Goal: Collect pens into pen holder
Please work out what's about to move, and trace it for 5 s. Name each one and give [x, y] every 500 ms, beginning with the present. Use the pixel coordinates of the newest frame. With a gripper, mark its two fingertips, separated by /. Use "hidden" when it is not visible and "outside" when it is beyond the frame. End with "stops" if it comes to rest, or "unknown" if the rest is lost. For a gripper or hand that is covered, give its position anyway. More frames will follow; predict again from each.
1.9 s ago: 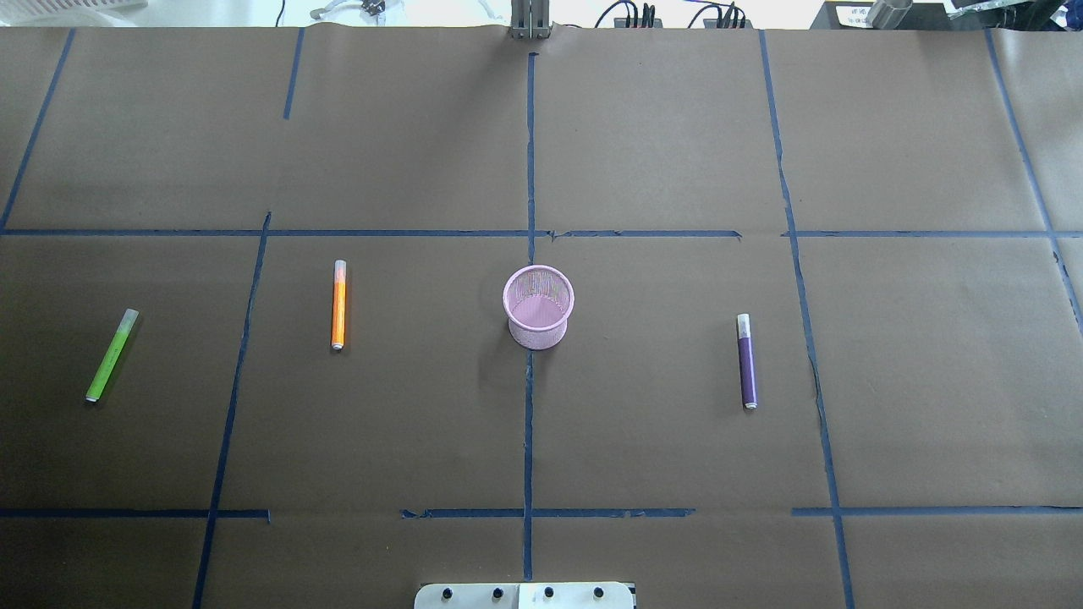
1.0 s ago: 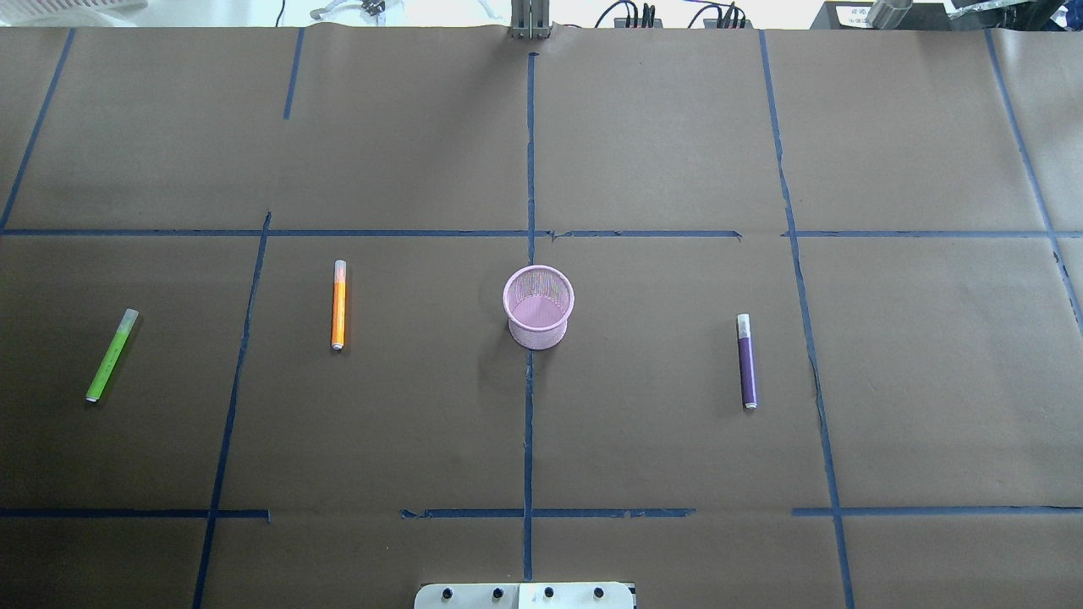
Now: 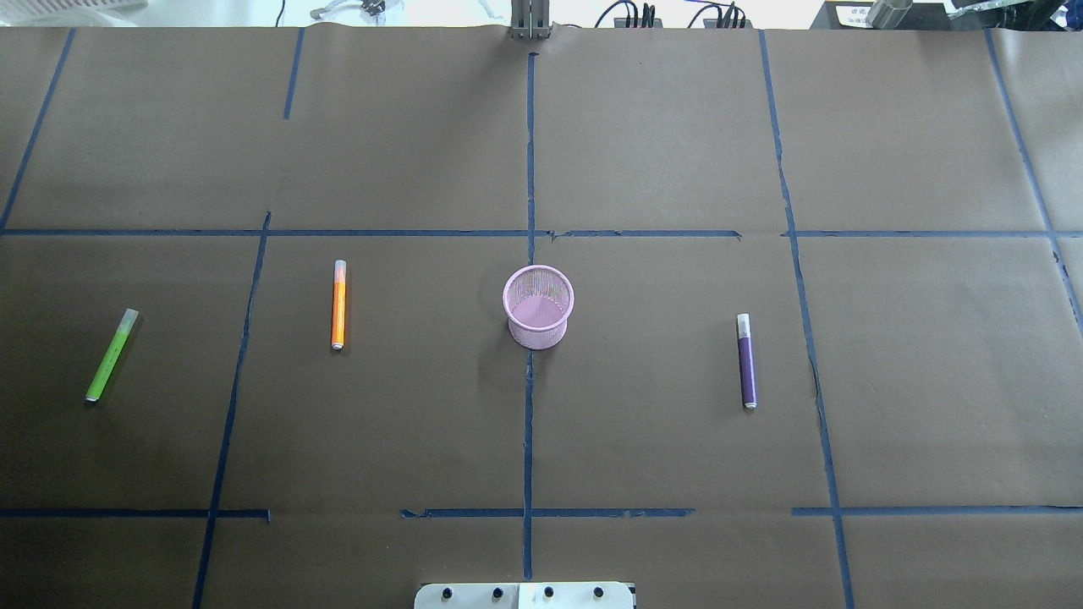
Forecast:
green pen: [112, 355] [112, 355] [112, 355] [112, 355] [112, 355] [115, 356] [118, 352] [149, 314] [246, 261] [384, 223] [472, 216]
robot's left gripper: outside [48, 303]/[99, 326] [94, 335]/[145, 357] [97, 342]/[144, 363] [97, 346]/[138, 366] [99, 348]/[136, 366] [114, 354]/[123, 358] [151, 303]/[160, 308] [273, 200]/[284, 205] [390, 175]/[402, 179] [486, 226]/[499, 230]

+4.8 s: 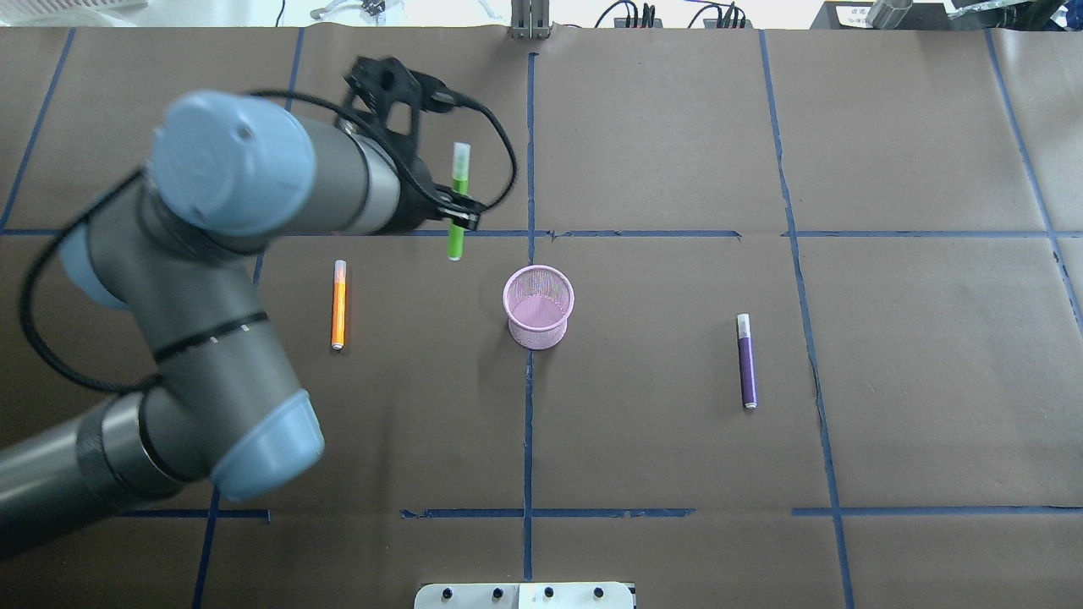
green pen: [459, 201] [488, 234] [517, 266] [546, 299] stops
robot's left gripper: [450, 200]/[463, 205] [514, 245]/[527, 249] [539, 255]/[551, 258] [524, 248]/[576, 263] [477, 205]/[539, 220] [429, 192]/[490, 204] [421, 194]/[482, 205] stops

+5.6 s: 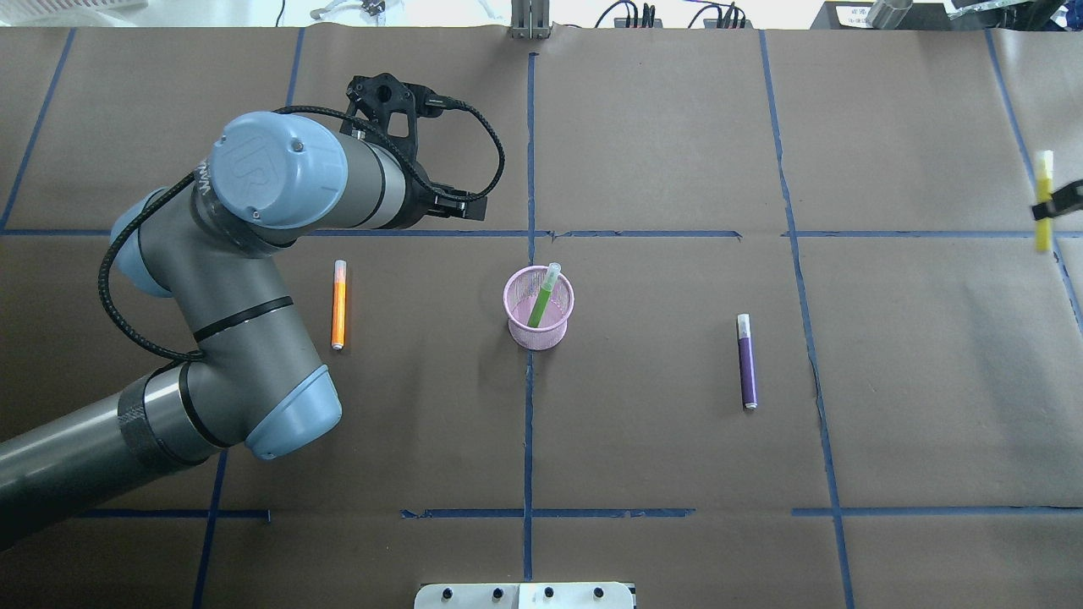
yellow pen: [1044, 201] [892, 167] [761, 164] [649, 190] [566, 239] [548, 258] [537, 291] stops
robot's left gripper: [411, 195]/[473, 207] [405, 198]/[465, 210] [388, 205]/[447, 217] [373, 216]/[433, 227] [369, 220]/[430, 230] [361, 233]/[421, 244] [320, 292]/[379, 299] [295, 300]/[352, 304] [306, 300]/[354, 304] [320, 304]/[359, 307] [338, 305]/[350, 307]
robot's right gripper: [1034, 214]/[1044, 213] [865, 178]/[874, 179] [697, 178]/[708, 180] [599, 214]/[612, 216] [555, 247]/[568, 249] [538, 263]/[556, 265] [526, 258]/[588, 264] [548, 262]/[619, 268] [573, 289]/[643, 295] [580, 295]/[649, 300] [581, 296]/[651, 301]

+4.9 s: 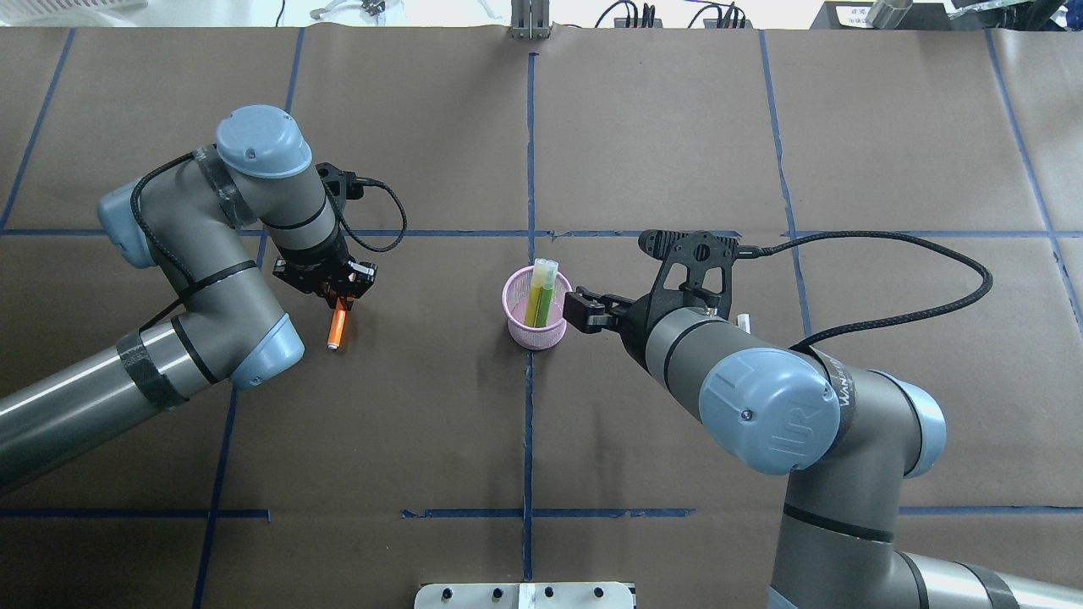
orange pen: [342, 304] [384, 278] [435, 264] [491, 255] [533, 252] [527, 281] [525, 294] stops
robot's left gripper: [337, 306]/[350, 307] [364, 288]/[375, 289] [443, 220]/[455, 220] [507, 212]/[520, 212] [528, 249]/[541, 251] [520, 259]/[534, 260] [494, 239]/[564, 252] [465, 210]/[536, 223] [456, 210]/[526, 223] stops
robot's right gripper: [581, 296]/[650, 301] [586, 291]/[656, 297] [621, 280]/[689, 288] [681, 283]/[747, 289] [722, 279]/[786, 288] [732, 285]/[794, 297] [723, 316]/[785, 327] [718, 332]/[778, 343] [719, 338]/[771, 349] [723, 352]/[767, 361] [724, 361]/[766, 369]

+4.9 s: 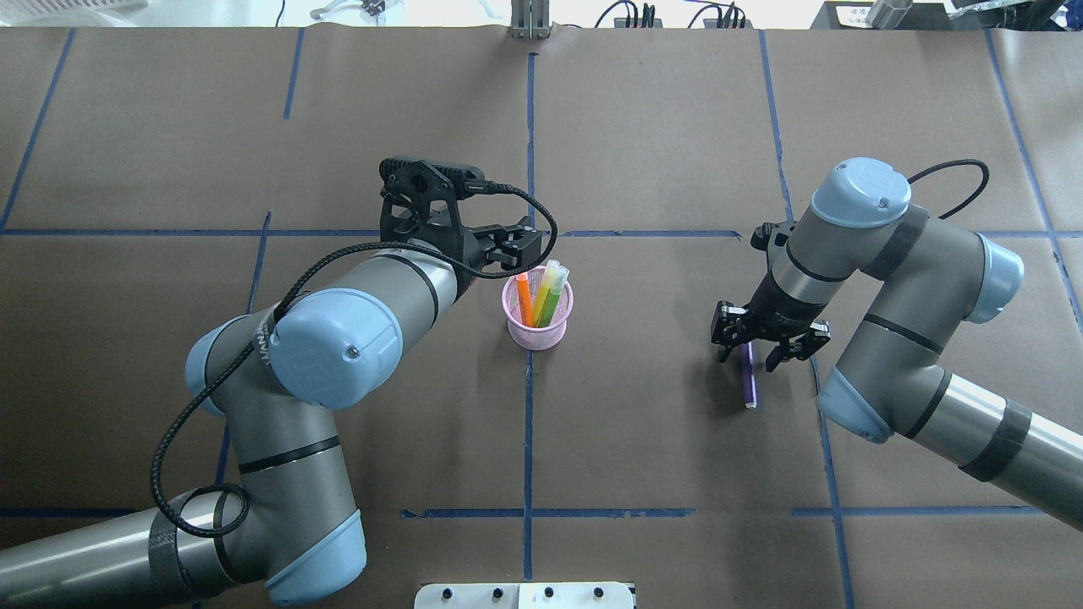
purple pen: [746, 360] [743, 359] [733, 337] [690, 285] [628, 247] [588, 251] [564, 270] [557, 274] hidden [553, 313] [553, 313]
robot's left gripper: [456, 211]/[526, 224] [456, 212]/[525, 224] [456, 213]/[525, 225] [455, 213]/[523, 225] [424, 234]/[487, 246] [393, 237]/[455, 249] [388, 237]/[450, 249] [386, 235]/[447, 247] [369, 233]/[430, 245] [267, 223]/[324, 247] [109, 199]/[168, 232]
robot's right gripper: [723, 361]/[766, 369] [733, 362]/[749, 365] [730, 350]/[741, 352] [690, 288]/[701, 290] [616, 246]/[628, 248] [572, 254]/[584, 256] [557, 267]/[570, 269] [541, 265]/[569, 269] [522, 259]/[594, 269] [631, 220]/[701, 228] [832, 192]/[902, 185]

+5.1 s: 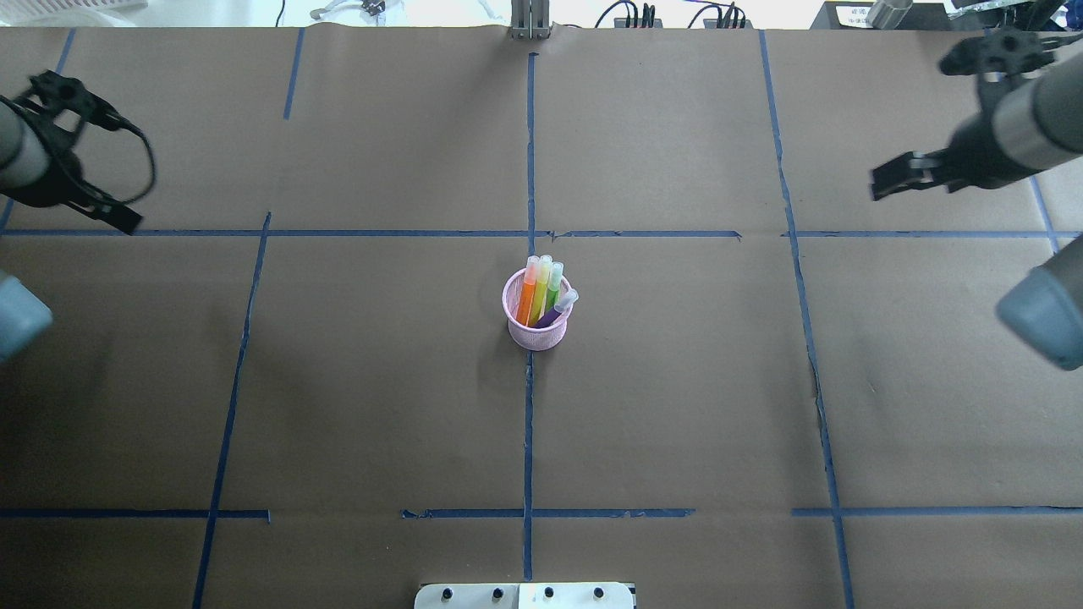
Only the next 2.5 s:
robot's left gripper: [71, 191]/[132, 225] outside outside outside outside outside
robot's right gripper: [878, 195]/[948, 188] [1071, 223]/outside outside outside stops

